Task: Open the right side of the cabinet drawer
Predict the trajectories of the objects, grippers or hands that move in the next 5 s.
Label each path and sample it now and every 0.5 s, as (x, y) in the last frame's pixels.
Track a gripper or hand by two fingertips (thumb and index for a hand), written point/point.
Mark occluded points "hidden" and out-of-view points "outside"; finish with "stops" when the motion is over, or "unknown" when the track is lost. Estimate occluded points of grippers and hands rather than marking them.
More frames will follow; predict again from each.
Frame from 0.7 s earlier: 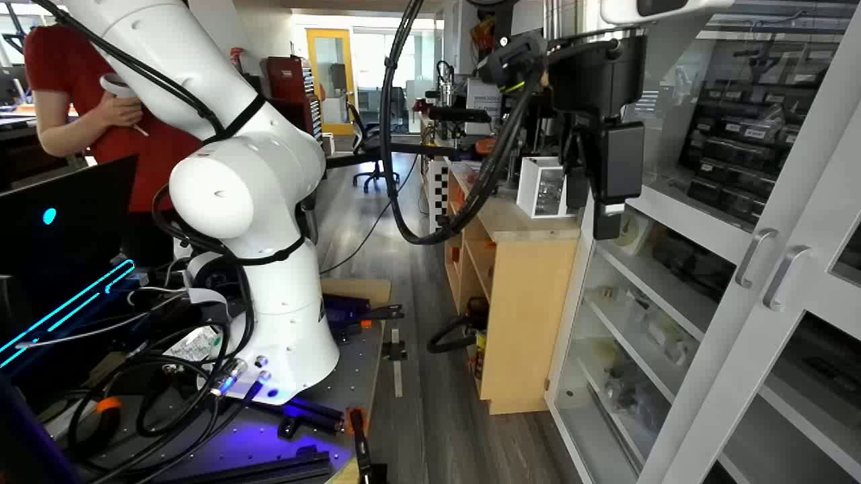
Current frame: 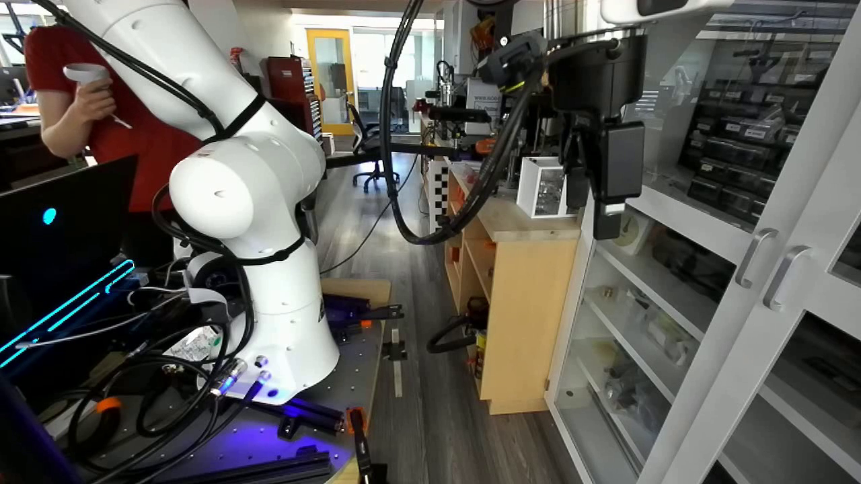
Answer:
white VR controller: (87, 79) (115, 82) (141, 87) (153, 93) hidden hidden (152, 93) (156, 94) (171, 98) (184, 102) (183, 100)
human hand: (89, 81)/(110, 83) (115, 83)/(134, 90) (141, 89)/(160, 98) (156, 94)/(175, 104) outside outside (159, 89)/(175, 90) (162, 90)/(178, 91) (176, 94)/(191, 97) (188, 99)/(202, 104) (188, 99)/(202, 102)
gripper: (607, 236)/(579, 208) (608, 234)/(579, 207) (644, 229)/(605, 206) (696, 227)/(648, 206) (736, 226)/(684, 205) (757, 233)/(705, 211) (756, 236)/(704, 214) (764, 257)/(711, 234) (783, 261)/(726, 238) (800, 262)/(742, 239) (815, 264)/(758, 241)

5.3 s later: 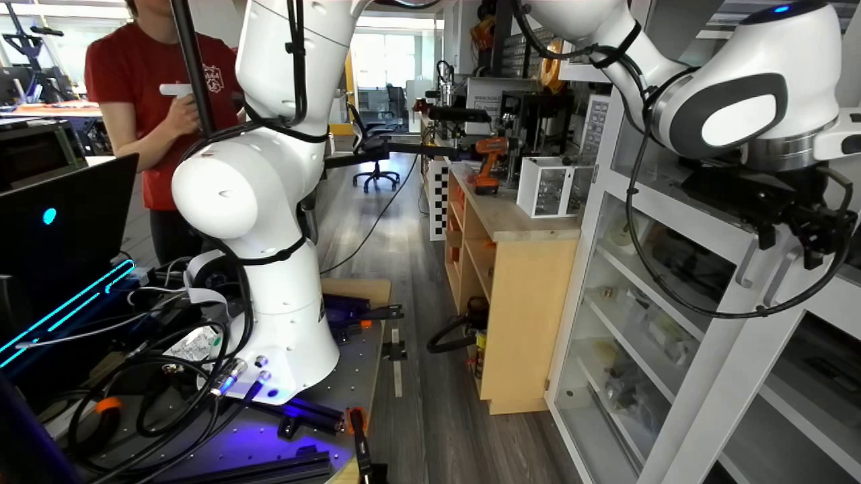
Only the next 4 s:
white cabinet door with glass panels: (805, 339) (804, 339) (803, 339) (796, 334) (784, 328) (772, 320) (761, 313) stops
white VR controller: (179, 97) (157, 92) (134, 87) (89, 87) (47, 97) (42, 92) (43, 85) (41, 71) (38, 53)
human hand: (184, 95)/(199, 98) (160, 91)/(179, 93) (136, 86)/(159, 87) (89, 85)/(113, 89) (48, 95)/(73, 97) (41, 92)/(70, 93) (38, 87)/(72, 91) (34, 73)/(67, 79) (28, 56)/(60, 64)
gripper: (814, 266)/(771, 248) (803, 263)/(790, 257) (798, 263)/(787, 259) (778, 266)/(767, 262) (745, 273)/(734, 268) (718, 288)/(701, 279) (718, 330)/(668, 296) (719, 352)/(653, 303) (675, 303)/(629, 264)

